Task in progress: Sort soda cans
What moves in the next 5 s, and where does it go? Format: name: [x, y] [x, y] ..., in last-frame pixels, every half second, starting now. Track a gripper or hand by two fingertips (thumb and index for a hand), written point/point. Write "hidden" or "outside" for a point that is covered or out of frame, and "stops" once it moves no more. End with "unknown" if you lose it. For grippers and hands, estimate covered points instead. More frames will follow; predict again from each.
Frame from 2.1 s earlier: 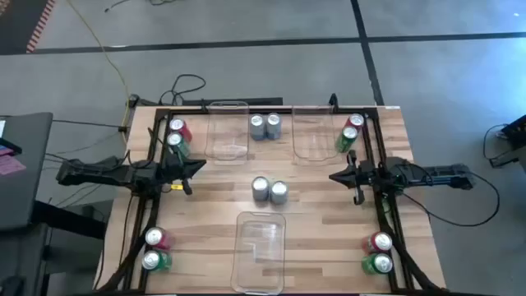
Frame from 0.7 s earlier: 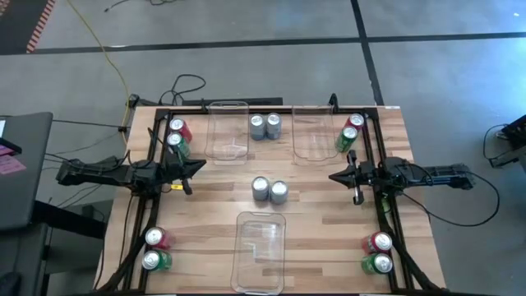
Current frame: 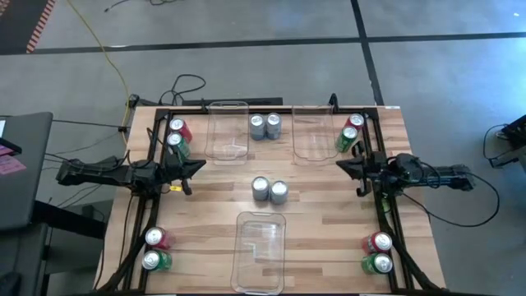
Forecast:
blue and silver soda can: [274, 127] [274, 127] [274, 127] [274, 127] [274, 127] [274, 127] [274, 127] [274, 127] [268, 106] [246, 103] [238, 113]
human hand: outside outside outside outside outside [302, 293]/[312, 279] [300, 293]/[309, 279] [300, 294]/[309, 285] outside [263, 294]/[271, 283] [254, 292]/[264, 279]
robot's left gripper: [206, 161]/[206, 162] [206, 160]/[206, 161] [201, 151]/[203, 154] [199, 148]/[203, 153] [194, 139]/[200, 147] stops
robot's right gripper: [337, 163]/[336, 161] [337, 155]/[337, 149] [316, 130]/[324, 116] [280, 123]/[290, 108] [268, 121]/[276, 106] [270, 125]/[276, 110] [268, 130]/[275, 116] [269, 129]/[274, 118] [266, 108]/[271, 96] [242, 104]/[247, 91] [233, 114]/[237, 102]

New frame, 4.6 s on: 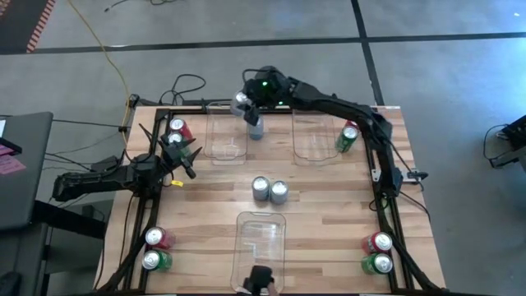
blue and silver soda can: [241, 104] [237, 116] [238, 120] [230, 123] [216, 126] [216, 126] [218, 129] [225, 134] [234, 135] [241, 136] [242, 137]
human hand: [263, 294]/[271, 283] [252, 292]/[262, 278] [250, 292]/[260, 278] [249, 292]/[260, 277] [248, 292]/[258, 275] outside outside outside outside outside outside
robot's left gripper: [196, 140]/[202, 147] [196, 140]/[202, 148] [196, 140]/[202, 148] [196, 140]/[202, 148] [196, 140]/[202, 148] [201, 146]/[206, 153] [205, 151]/[209, 159] [209, 156]/[212, 164] stops
robot's right gripper: [237, 106]/[242, 93] [232, 116]/[237, 104] [234, 121]/[239, 110] [232, 123]/[238, 108] [230, 123]/[237, 107] [235, 140]/[239, 124] [241, 155]/[243, 140] [237, 156]/[238, 140] [224, 132]/[231, 121] [231, 133]/[238, 121] [241, 131]/[249, 120]

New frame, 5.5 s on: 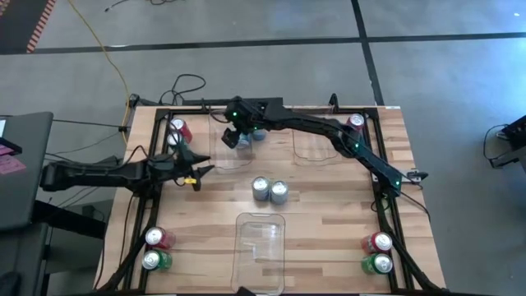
blue and silver soda can: [242, 138] [239, 144] [235, 149] [231, 154] [228, 155] [224, 157] [223, 159] [224, 163] [229, 158] [233, 155] [234, 156]
clear plastic container: [231, 141] [232, 147] [232, 154] [233, 159] [233, 158] [233, 157] [233, 158] [234, 162] [238, 158] stops
robot's left gripper: [212, 160]/[215, 167] [219, 175]/[220, 184] [223, 183]/[222, 193] [211, 172]/[213, 182] [205, 168]/[208, 176] [207, 155]/[211, 164] [217, 151]/[218, 161] [221, 146]/[218, 155] [224, 150]/[219, 156] [229, 149]/[221, 159] [241, 152]/[230, 165]
robot's right gripper: [225, 132]/[235, 120] [233, 143]/[244, 133] [231, 160]/[242, 149] [222, 155]/[234, 146] [228, 155]/[240, 149] [233, 162]/[242, 148] [267, 152]/[275, 134] [280, 156]/[287, 137] [289, 142]/[297, 123] stops

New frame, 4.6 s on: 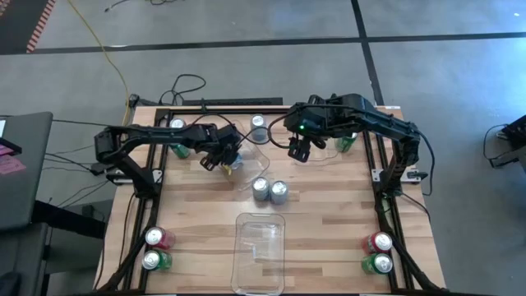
robot's left gripper: [232, 148]/[223, 159] [240, 154]/[229, 166] [236, 155]/[228, 167] [233, 153]/[227, 166] [231, 155]/[227, 170] [234, 148]/[231, 161] [234, 135]/[234, 150] [229, 144]/[228, 159] [230, 145]/[230, 161] [234, 144]/[233, 160] [236, 144]/[236, 160]
robot's right gripper: [291, 139]/[298, 121] [290, 143]/[297, 124] [288, 143]/[296, 124] [287, 145]/[295, 126] [286, 145]/[294, 126] [282, 143]/[291, 124] [286, 140]/[296, 122] [261, 159]/[268, 143] [242, 164]/[247, 145] [239, 161]/[245, 141] [240, 160]/[244, 144]

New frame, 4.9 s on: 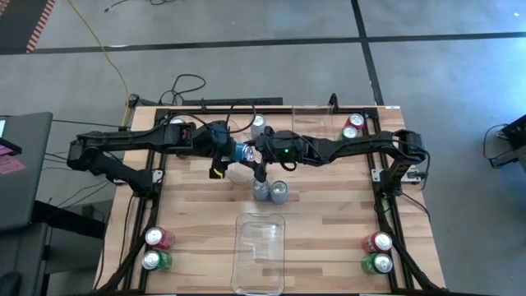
blue and silver soda can: [238, 152] [238, 148] [240, 144] [244, 147] [247, 150] [247, 153] [243, 155] [226, 147] [228, 135] [233, 137] [234, 140]
robot's left gripper: [236, 144]/[236, 160] [223, 136]/[224, 157] [209, 129]/[212, 151] [234, 146]/[234, 169] [240, 139]/[244, 164] [248, 147]/[250, 172] [249, 149]/[249, 170] [233, 135]/[236, 155] [232, 119]/[239, 133] [236, 130]/[243, 142] [236, 131]/[244, 143]
robot's right gripper: [239, 160]/[244, 143] [242, 156]/[245, 142] [257, 146]/[254, 133] [268, 152]/[259, 138] [269, 154]/[260, 139] [264, 157]/[256, 143] [259, 156]/[251, 143] [253, 148]/[249, 135] [261, 149]/[254, 134] stops

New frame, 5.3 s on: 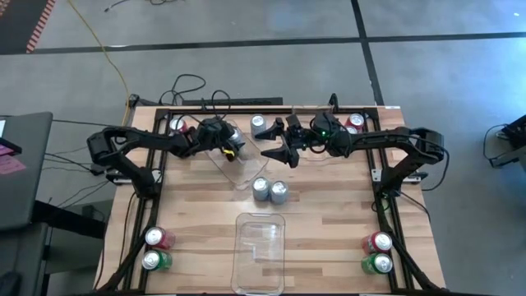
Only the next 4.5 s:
clear plastic container: [259, 254] [259, 254] [259, 254] [261, 254] [266, 255] [269, 255] stops
robot's left gripper: [237, 129]/[245, 143] [221, 111]/[233, 127] [199, 111]/[211, 127] [199, 117]/[211, 134] [200, 116]/[212, 133] [200, 114]/[212, 131] [200, 115]/[212, 132] [200, 116]/[212, 133] stops
robot's right gripper: [261, 152]/[255, 136] [258, 128]/[266, 115] [249, 126]/[257, 112] [250, 127]/[259, 113] [254, 128]/[264, 114] [254, 129]/[264, 116] [259, 129]/[267, 112] [258, 112]/[265, 93] [252, 128]/[260, 112] [249, 122]/[258, 106]

